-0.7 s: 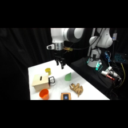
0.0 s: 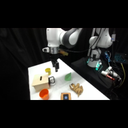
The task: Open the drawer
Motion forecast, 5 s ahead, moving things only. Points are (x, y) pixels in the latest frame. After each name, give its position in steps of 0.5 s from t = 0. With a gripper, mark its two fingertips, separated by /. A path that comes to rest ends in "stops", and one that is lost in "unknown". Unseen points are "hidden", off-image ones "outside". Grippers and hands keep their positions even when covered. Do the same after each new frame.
red-fronted wooden drawer with black handle: (47, 81) (47, 81) (47, 81) (47, 81) (47, 81) (47, 81) (47, 81) (47, 81) (50, 80) (52, 80) (54, 80)
gripper: (54, 67)/(57, 71) (50, 67)/(51, 72) (50, 69)/(51, 75) (50, 72)/(50, 78) (51, 74)/(51, 80) (51, 75)/(51, 81) (52, 76)/(52, 82) (53, 76)/(53, 81) (56, 74)/(56, 80) (58, 75)/(59, 80) (60, 75)/(60, 80)

